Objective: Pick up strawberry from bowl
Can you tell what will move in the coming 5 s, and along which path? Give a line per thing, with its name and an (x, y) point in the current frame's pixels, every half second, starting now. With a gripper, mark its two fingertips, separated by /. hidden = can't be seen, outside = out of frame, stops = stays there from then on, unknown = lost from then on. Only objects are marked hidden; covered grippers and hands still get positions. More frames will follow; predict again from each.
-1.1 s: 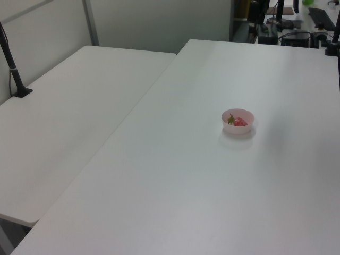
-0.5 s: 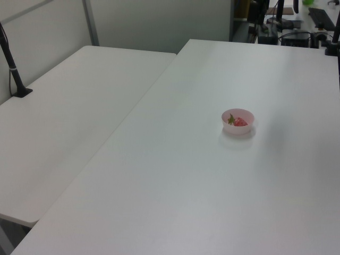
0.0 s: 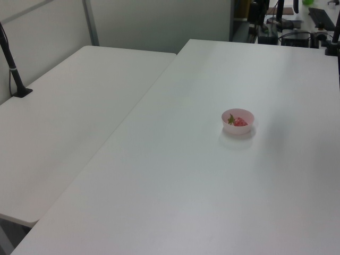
red strawberry: (238, 122) (238, 122) (238, 122) (238, 122) (238, 122) (238, 122) (243, 112) (251, 89) (246, 86) (241, 96) (240, 98)
gripper: (260, 26)/(252, 34) (261, 48)/(258, 60) (246, 87)/(241, 98) (240, 106)/(236, 117) (241, 114)/(237, 125) (241, 122)/(238, 129) (242, 114)/(239, 120) (257, 88)/(255, 93) (245, 84)/(243, 88) (243, 95)/(240, 101) (247, 61)/(242, 71)

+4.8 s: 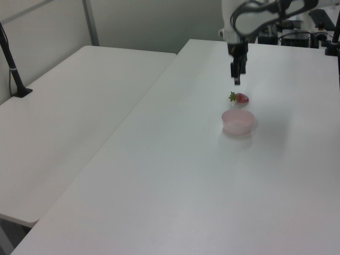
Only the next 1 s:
gripper: (244, 75)/(239, 85) (261, 31)/(253, 38) (262, 27)/(254, 35)

